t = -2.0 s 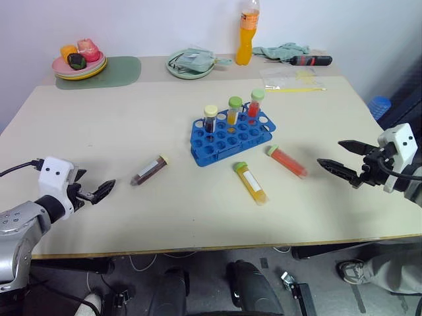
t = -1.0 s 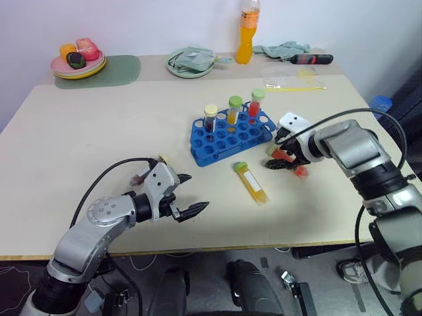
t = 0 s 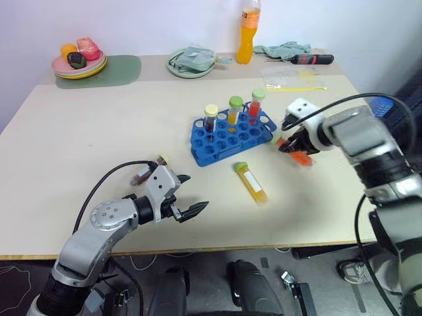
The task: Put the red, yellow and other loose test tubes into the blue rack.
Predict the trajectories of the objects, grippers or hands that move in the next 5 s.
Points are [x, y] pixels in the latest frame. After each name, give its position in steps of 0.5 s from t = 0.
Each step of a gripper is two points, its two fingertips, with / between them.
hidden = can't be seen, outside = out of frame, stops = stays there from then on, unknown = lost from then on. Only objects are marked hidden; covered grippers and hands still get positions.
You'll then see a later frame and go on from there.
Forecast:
red test tube with green cap: [292, 151] [274, 101] [272, 104] [268, 105] [264, 107] [264, 116] [268, 119] [268, 119] [268, 119] hidden [268, 119]
yellow test tube with green cap: [251, 182] [249, 182] [247, 181] [246, 181] [245, 181] [245, 181] [249, 182] [249, 182] [255, 180] [243, 130] [240, 112]
left gripper: [209, 201]/[191, 177] [206, 182]/[187, 159] [208, 180]/[188, 158] [210, 180]/[190, 158] [211, 181]/[191, 158] [212, 180]/[192, 157] [206, 184]/[186, 161] [199, 191]/[183, 168] [201, 196]/[183, 173] [198, 193]/[179, 170] [201, 184]/[183, 161]
right gripper: [279, 149]/[289, 139] [270, 87]/[285, 90] [270, 90]/[284, 94] [265, 93]/[280, 96] [261, 94]/[275, 97] [249, 99]/[273, 99] [281, 117]/[308, 108] [239, 172]/[258, 157] [245, 178]/[256, 165] [233, 127]/[249, 120] [235, 105]/[251, 105]

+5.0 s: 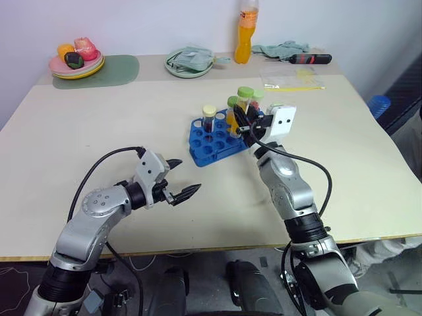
yellow test tube with green cap: [240, 112] [245, 115] [243, 116] [240, 127] [240, 127] [240, 127] [246, 128] [250, 129] stops
dark brown test tube with cream cap: [148, 170] [148, 170] [146, 171] [146, 171] [146, 171] [146, 171] [147, 147] [224, 113] [234, 117] [234, 126] [235, 126]
left gripper: [201, 184]/[183, 161] [201, 186]/[183, 163] [201, 186]/[183, 163] [200, 186]/[181, 164] [161, 171]/[140, 156] [155, 178]/[141, 166] [154, 154]/[142, 142] [231, 120]/[220, 113] [240, 121]/[228, 115] [239, 129]/[228, 122] [240, 129]/[228, 123]
right gripper: [235, 105]/[251, 105] [240, 107]/[255, 109] [237, 109]/[252, 110] [226, 114]/[253, 107] [235, 150]/[256, 121] [220, 194]/[228, 159] [220, 191]/[230, 159] [228, 174]/[245, 153] [236, 173]/[255, 153] stops

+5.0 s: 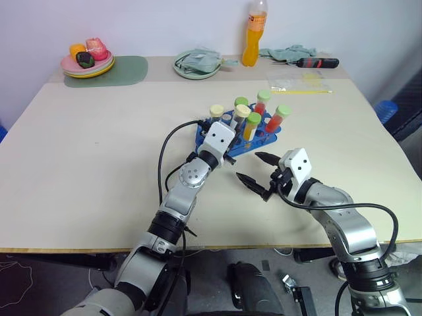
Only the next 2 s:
dark brown test tube with cream cap: [235, 126] [230, 129] [227, 134] [225, 138] [226, 138]
left gripper: [240, 129]/[228, 123] [237, 132]/[224, 127] [238, 138]/[220, 130] [207, 153]/[185, 141] [156, 169]/[136, 155]
right gripper: [236, 172]/[255, 153] [235, 172]/[254, 152] [236, 171]/[255, 151] [259, 172]/[277, 152] [289, 175]/[307, 154]

